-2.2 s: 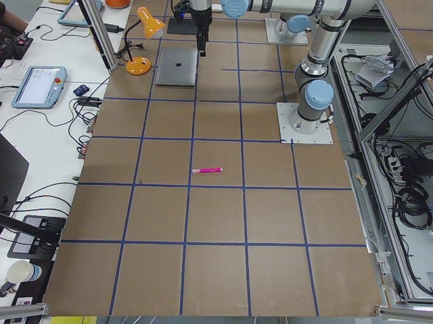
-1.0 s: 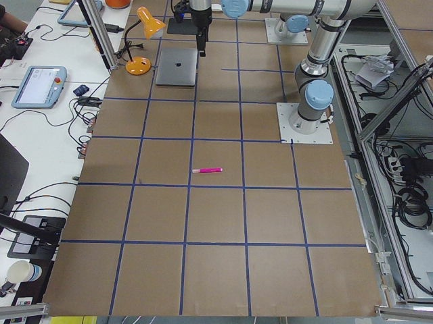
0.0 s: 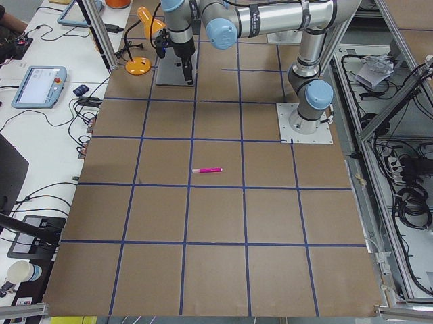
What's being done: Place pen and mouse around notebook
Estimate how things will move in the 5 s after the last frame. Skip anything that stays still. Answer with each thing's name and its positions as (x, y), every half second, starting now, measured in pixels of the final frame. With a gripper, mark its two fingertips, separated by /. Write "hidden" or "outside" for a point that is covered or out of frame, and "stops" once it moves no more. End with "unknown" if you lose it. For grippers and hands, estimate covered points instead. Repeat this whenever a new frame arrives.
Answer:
pink pen: (207, 170) (207, 170) (207, 170) (207, 170) (207, 170) (207, 171) (205, 159) (202, 135) (198, 111) (200, 93) (208, 81)
white computer mouse: hidden hidden (216, 8) (216, 8) (215, 7) (214, 3) (208, 6) (198, 12) (187, 18) (182, 22) (182, 23)
robot's left gripper: (191, 84)/(190, 69) (197, 128)/(191, 112) (206, 171)/(200, 154) (205, 182)/(200, 166) (207, 179)/(203, 166) (206, 176)/(204, 170) (205, 173)/(203, 169) (199, 154)/(198, 150) (195, 117)/(194, 113) (198, 94)/(196, 91) (210, 77)/(207, 75)
robot's right gripper: outside outside (213, 8)/(213, 1) (214, 13)/(213, 6) (214, 13)/(213, 8) (212, 8)/(211, 3) (200, 2)/outside (180, 15)/(181, 10) (179, 25)/(180, 20) (180, 27)/(181, 20) (179, 17)/(181, 8)

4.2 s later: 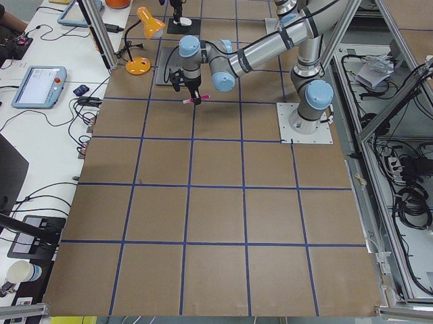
pink pen: (196, 99) (204, 87) (212, 76) (218, 67) stops
robot's left gripper: (196, 104)/(194, 101) (203, 85)/(200, 83) (215, 71)/(212, 70) (220, 70)/(216, 70) (220, 71)/(216, 70) (222, 68)/(210, 66) (211, 69)/(198, 62) (210, 66)/(201, 55) (212, 61)/(214, 48) (211, 62)/(214, 48) (208, 63)/(208, 49)
robot's right gripper: (180, 27)/(181, 21) (179, 25)/(181, 16) (183, 6)/outside outside outside stops

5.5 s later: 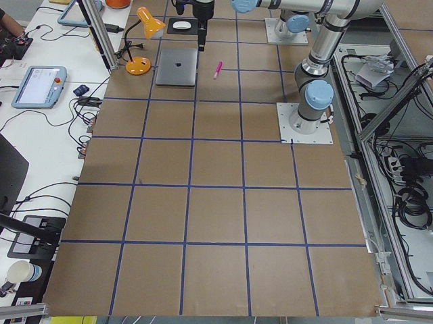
robot's left gripper: (201, 48)/(202, 34) (197, 54)/(198, 41) (193, 56)/(195, 44) (194, 56)/(195, 44) (195, 55)/(196, 42) (202, 53)/(203, 40) (204, 46)/(204, 32) (202, 48)/(203, 34) (201, 50)/(201, 37) stops

